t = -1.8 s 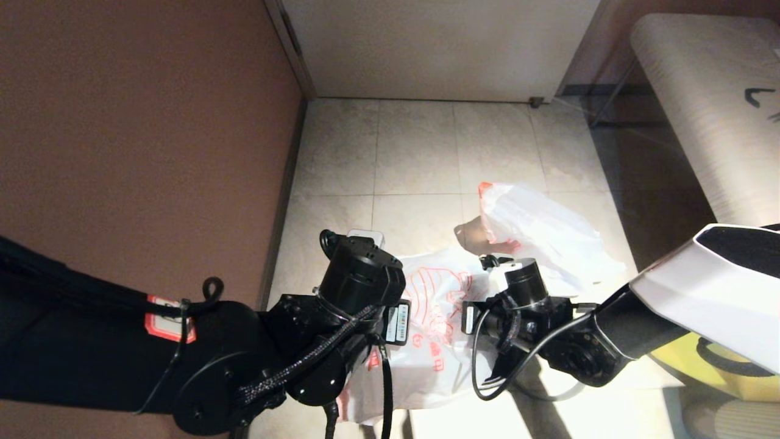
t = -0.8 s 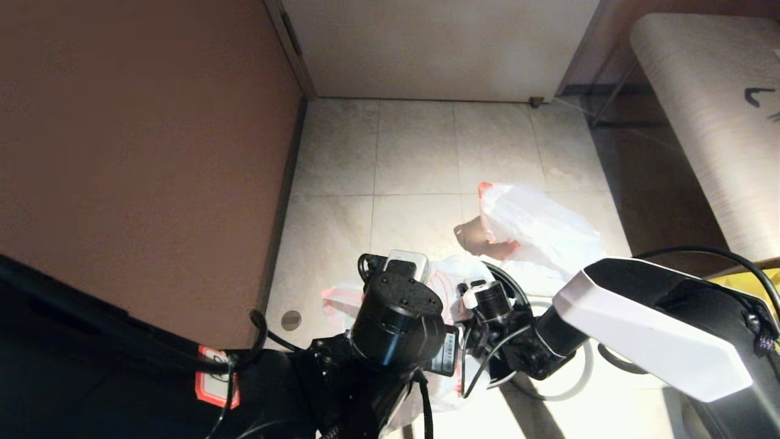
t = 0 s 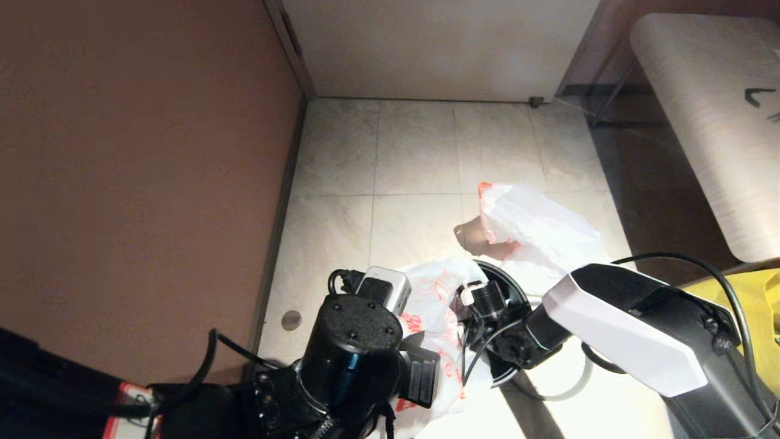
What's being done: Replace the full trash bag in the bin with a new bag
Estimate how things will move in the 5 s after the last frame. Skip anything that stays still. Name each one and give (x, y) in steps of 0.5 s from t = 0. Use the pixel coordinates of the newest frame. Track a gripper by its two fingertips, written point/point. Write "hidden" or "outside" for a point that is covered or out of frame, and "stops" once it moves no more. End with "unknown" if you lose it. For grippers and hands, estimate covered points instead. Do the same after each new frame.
robot's left gripper: (417, 332)/(418, 332) (414, 336)/(415, 337) (406, 334)/(425, 340) (361, 304)/(414, 320) (341, 306)/(406, 320) (318, 316)/(387, 328) (290, 355)/(356, 357) (291, 372)/(353, 370) (299, 387)/(350, 385) (307, 390)/(352, 399) (342, 366)/(380, 382)
robot's right gripper: (474, 320)/(475, 320) (474, 326)/(474, 325) (472, 325)/(473, 325) (476, 334)/(477, 334) (476, 338)/(477, 337) (475, 336)/(476, 336) (484, 332)/(484, 332) (489, 320)/(489, 320) (497, 311)/(498, 311) (493, 307)/(494, 307) (489, 299)/(490, 299)

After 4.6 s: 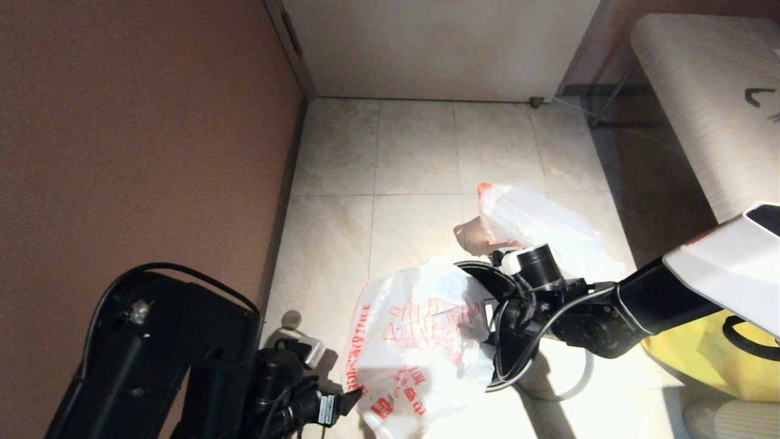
white plastic bag with red print: (418, 343) (419, 343) (420, 343) (423, 343) (424, 344) (427, 346) (433, 347) (448, 343) (463, 339) (469, 342) (476, 345)
robot's left gripper: (316, 381)/(359, 394) (345, 366)/(382, 381) (346, 362)/(383, 374) (348, 361)/(384, 375) (363, 359)/(397, 373) (372, 365)/(395, 376) (396, 369)/(397, 369) (493, 295)/(494, 296) (573, 301)/(574, 301) (569, 357)/(578, 363) (560, 346)/(607, 373)
robot's right gripper: (493, 306)/(493, 306) (487, 295)/(488, 295) (486, 282)/(487, 282) (485, 270)/(486, 270) (488, 259)/(489, 259) (506, 250)/(507, 250) (544, 247)/(545, 247) (625, 235)/(626, 235) (700, 232)/(701, 233) (715, 228)/(716, 229) (702, 243)/(703, 244)

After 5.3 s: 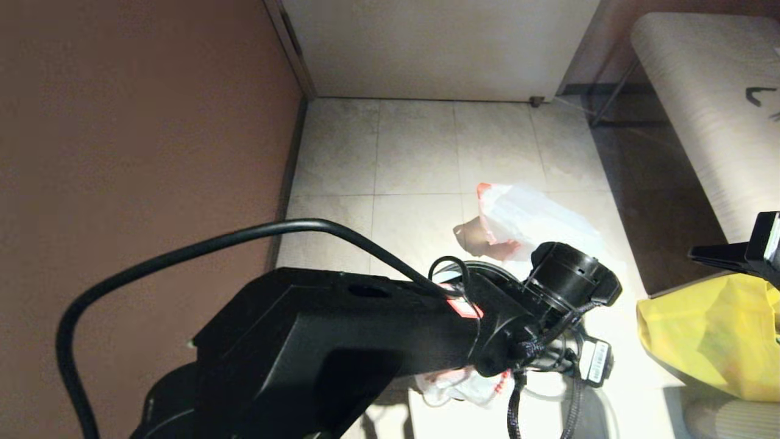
white plastic bag with red print: (479, 346) (477, 343) (473, 341) (470, 340) (470, 340) (470, 340) (470, 340) (471, 340) (471, 341) (468, 344) (460, 347)
robot's left gripper: (546, 340)/(606, 365) (504, 330)/(571, 353) (423, 323)/(475, 330) (387, 367)/(388, 367) (378, 373)/(397, 363) (383, 371)/(420, 350) (392, 378)/(435, 352) (406, 381)/(435, 365) (420, 378)/(421, 378) (420, 370)/(421, 370) (417, 396)/(418, 396)
robot's right gripper: (694, 252)/(695, 252) (678, 269)/(679, 270) (636, 289)/(637, 289) (597, 298)/(598, 298) (589, 302)/(590, 303) (585, 288)/(586, 289) (581, 274)/(582, 274) (573, 282)/(574, 282) (556, 310)/(557, 311) (580, 344)/(591, 348) (564, 370)/(614, 388)

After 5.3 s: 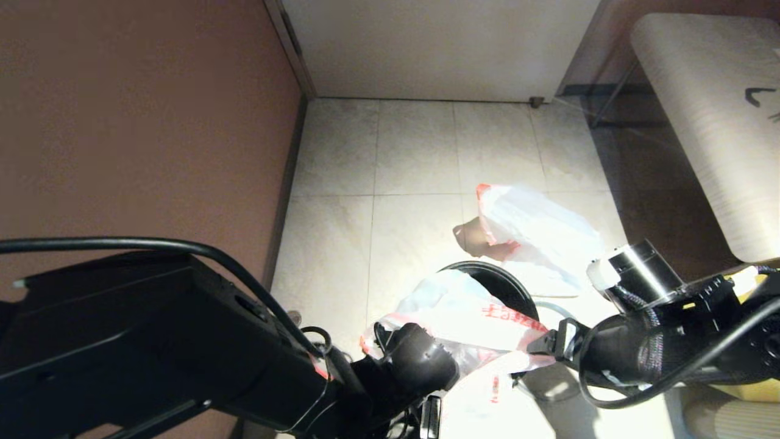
robot's left gripper: (413, 408)/(415, 409) outside outside outside outside outside outside outside outside (434, 427)/(435, 428) (417, 418)/(418, 418)
robot's right gripper: (530, 346)/(583, 372) (530, 352)/(593, 378) (526, 336)/(592, 362) (524, 325)/(591, 343) (531, 310)/(587, 341) (534, 317)/(596, 330) (511, 323)/(572, 329) (506, 335)/(568, 337) (504, 363)/(566, 357) (512, 367)/(551, 363) (555, 397)/(556, 397)

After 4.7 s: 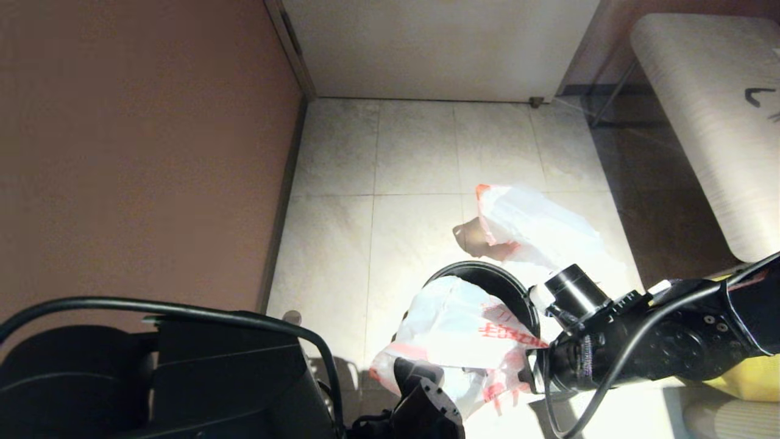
white plastic bag with red print: (458, 348) (465, 347) (462, 343) (440, 324) (417, 307) (412, 303) (412, 295) (412, 282) (413, 268) (416, 285) (417, 288)
black round trash bin: (470, 327) (470, 327) (470, 324) (450, 304) (429, 287) stops
robot's left gripper: (431, 425)/(432, 426) (412, 400)/(413, 400) (431, 378)/(432, 378) (422, 361)/(423, 362) (387, 355)/(388, 355) (370, 348)/(371, 348) (382, 310)/(382, 310) (404, 255)/(405, 255) (414, 253)/(415, 253) (393, 292)/(394, 292) (378, 319)/(379, 319)
robot's right gripper: (524, 374)/(553, 371) (555, 394)/(556, 394) (552, 382)/(552, 382) (510, 340)/(510, 340) (475, 307)/(476, 307) (490, 327)/(491, 327) (493, 284)/(494, 284) (500, 227)/(501, 227) (501, 238)/(502, 238) (501, 273)/(502, 273) (508, 298)/(509, 298)

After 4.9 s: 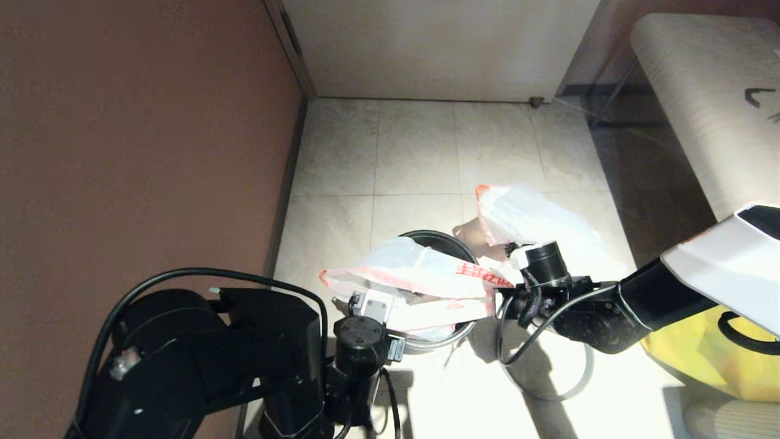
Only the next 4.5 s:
black round trash bin: (427, 290) (427, 290) (424, 286) (418, 276) (418, 276) (418, 276) (418, 276) (418, 276) (420, 275) (424, 273)
robot's left gripper: (381, 313)/(381, 313) (371, 359)/(372, 359) (370, 345)/(371, 345) (364, 321)/(365, 321) (345, 334)/(365, 336) (331, 360)/(371, 363) (360, 340)/(405, 328) (361, 325)/(404, 307) (367, 309)/(396, 296) (383, 295)/(387, 293)
robot's right gripper: (508, 295)/(509, 295) (506, 317)/(507, 316) (496, 319)/(497, 319) (479, 280)/(480, 280) (476, 285)/(476, 284) (478, 287)/(479, 287) (479, 289)/(480, 289) (479, 286)/(479, 286) (478, 285)/(479, 285) (480, 294)/(480, 293)

